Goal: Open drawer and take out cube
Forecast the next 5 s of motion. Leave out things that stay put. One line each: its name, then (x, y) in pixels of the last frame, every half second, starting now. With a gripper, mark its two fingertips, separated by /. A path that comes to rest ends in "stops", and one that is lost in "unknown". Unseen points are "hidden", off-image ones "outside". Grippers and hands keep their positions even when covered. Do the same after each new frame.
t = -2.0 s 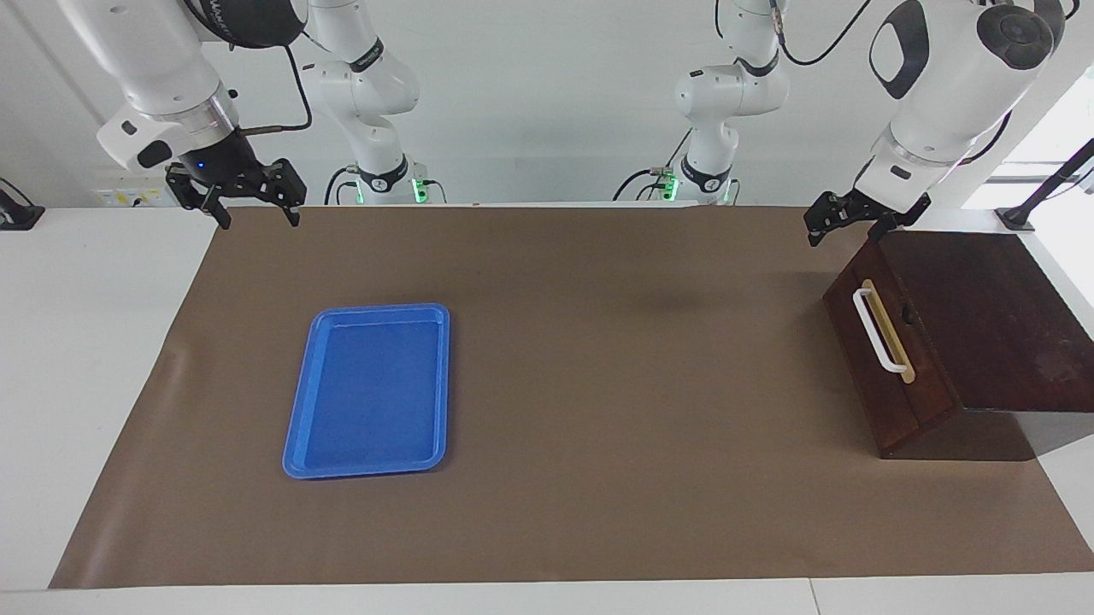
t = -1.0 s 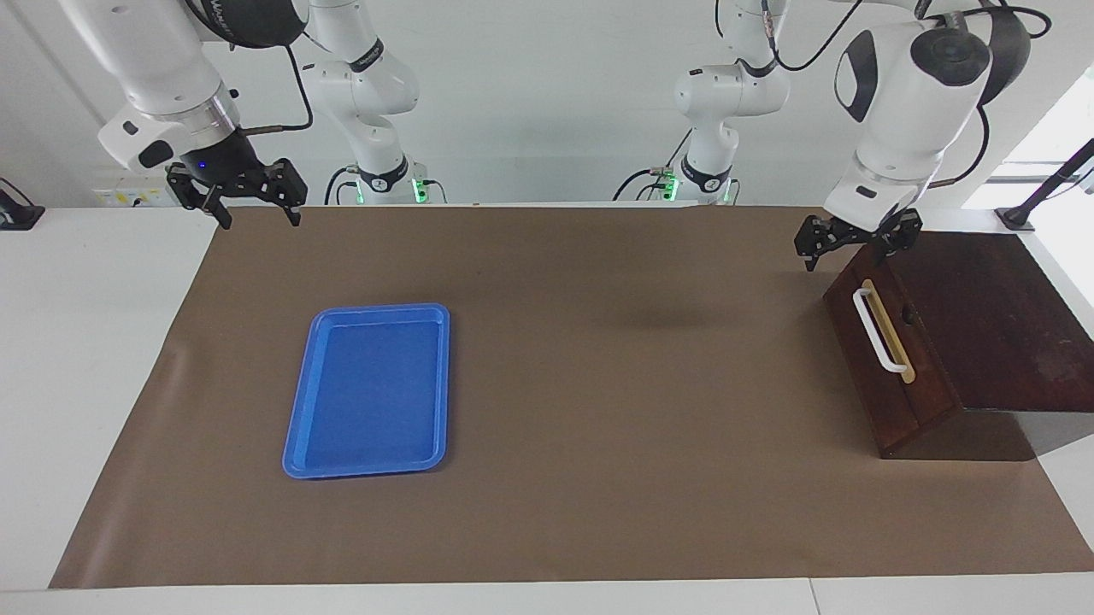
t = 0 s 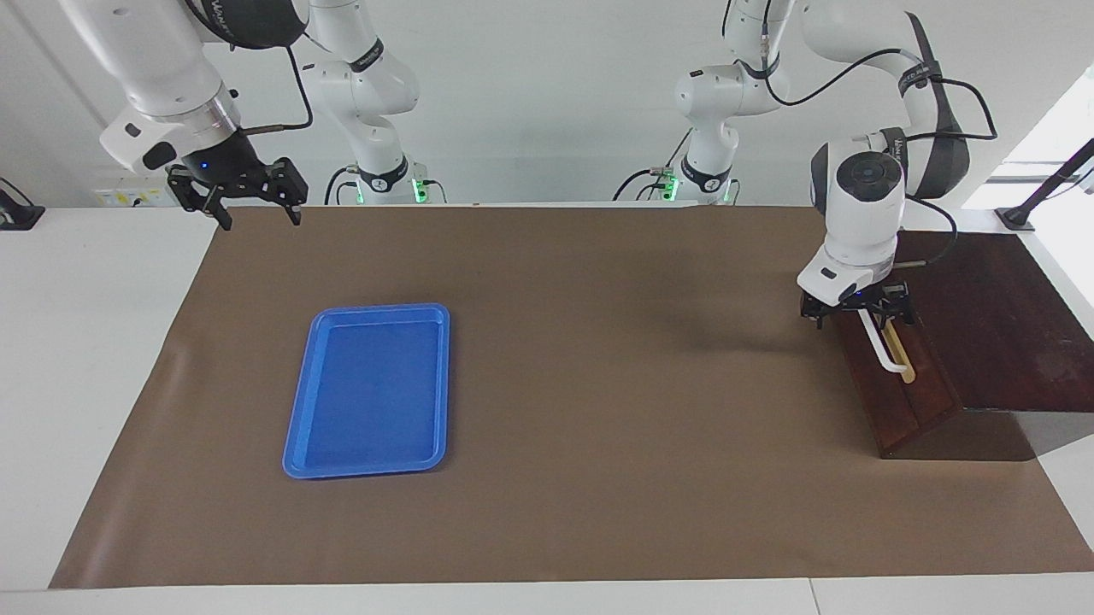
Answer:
wooden drawer with white handle: (935, 337) (935, 337) (916, 337) (887, 338) (860, 338) stops
robot's left gripper: (823, 325)/(881, 324) (824, 334)/(880, 334) (769, 342)/(822, 337) (751, 342)/(802, 335) (739, 346)/(790, 337) (762, 344)/(814, 330) (878, 305)/(906, 273) (866, 312)/(861, 269) (883, 313)/(862, 273) (865, 328)/(840, 290) (854, 329)/(832, 291)
robot's right gripper: (231, 225)/(295, 221) (252, 227)/(314, 218) (252, 225)/(315, 216) (249, 225)/(312, 216) (248, 225)/(310, 216) (250, 225)/(313, 216) (262, 237)/(323, 221) (289, 256)/(344, 229) (347, 269)/(385, 228) (416, 274)/(430, 227) (498, 283)/(494, 240)

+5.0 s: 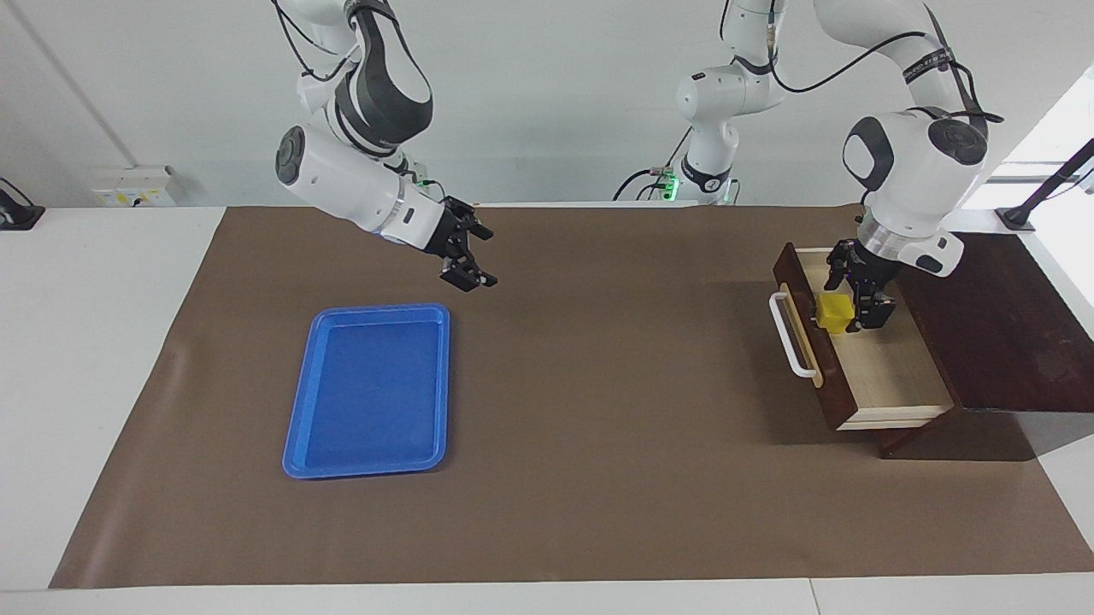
yellow cube: (834, 313) (837, 308) (779, 271) (701, 271) (646, 270) (637, 268) stops
robot's left gripper: (854, 329)/(832, 291) (856, 322)/(843, 299) (807, 282)/(793, 255) (689, 290)/(677, 265) (660, 281)/(649, 258) (657, 280)/(646, 257) (653, 279)/(642, 256) (652, 280)/(642, 256) (651, 278)/(640, 255) (652, 277)/(641, 254) (667, 283)/(647, 244)
robot's right gripper: (497, 282)/(493, 240) (573, 270)/(562, 233) (594, 267)/(587, 229) (600, 270)/(593, 233) (614, 278)/(602, 240) (623, 295)/(609, 257) (630, 292)/(616, 254) (640, 284)/(626, 245) (638, 282)/(631, 258) stops

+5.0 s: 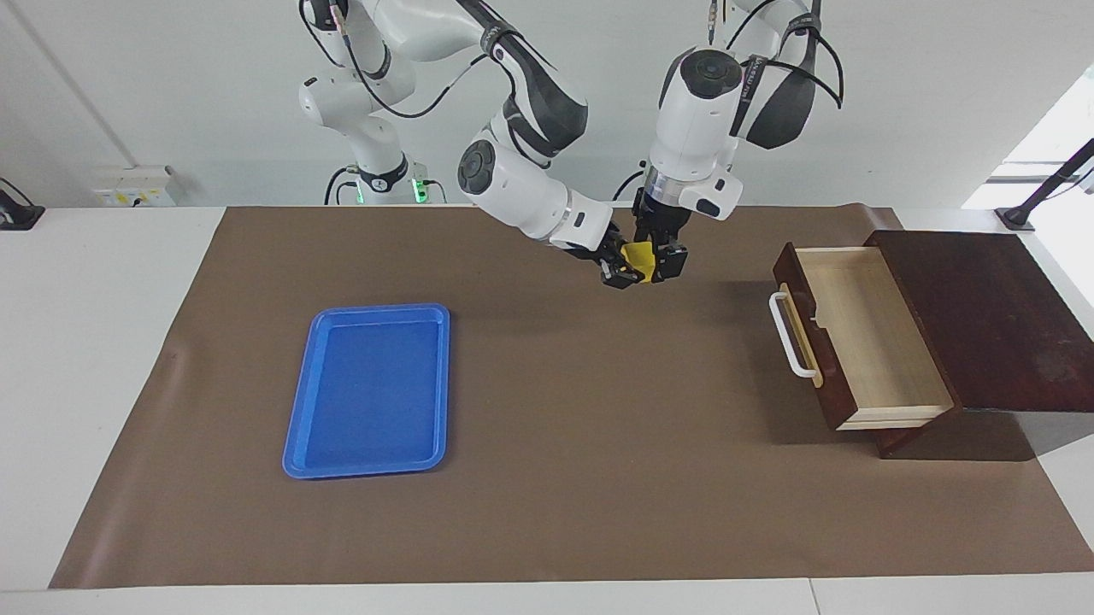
yellow cube: (638, 260) (636, 262) (601, 268) (465, 323) (421, 329) (396, 332) (404, 338) stops
wooden drawer with white handle: (860, 338) (860, 338) (860, 338) (870, 333) (911, 335) (935, 337) stops
robot's left gripper: (667, 283)/(647, 244) (752, 311)/(734, 269) (779, 350)/(766, 308) (826, 354)/(810, 313) (901, 349)/(876, 310) (906, 346)/(881, 307) (854, 306)/(863, 266) (807, 268)/(851, 249) (798, 260)/(848, 248) (796, 256)/(847, 245) (804, 253)/(856, 245)
robot's right gripper: (641, 279)/(634, 255) (641, 279)/(634, 255) (579, 296)/(575, 269) (461, 344)/(464, 316) (400, 357)/(407, 330) (394, 348)/(401, 324) (403, 355)/(408, 332) (403, 360)/(410, 331) (405, 362)/(414, 322) (411, 319)/(419, 273) (394, 254)/(413, 203)

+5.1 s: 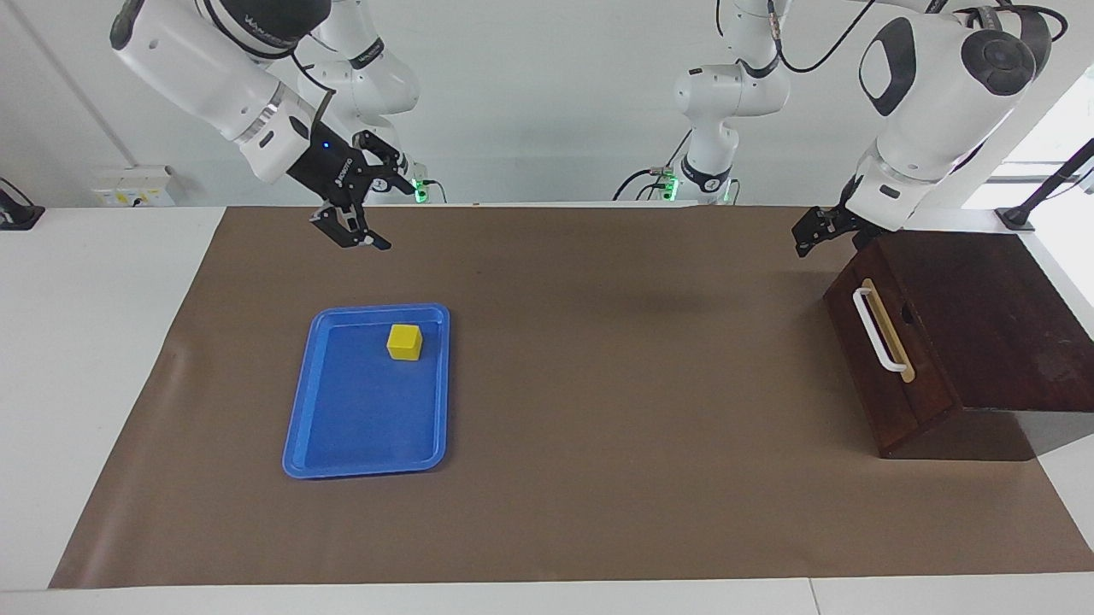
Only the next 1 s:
robot's right gripper: (390, 247)/(412, 197) (311, 228)/(362, 191) (250, 216)/(314, 210)

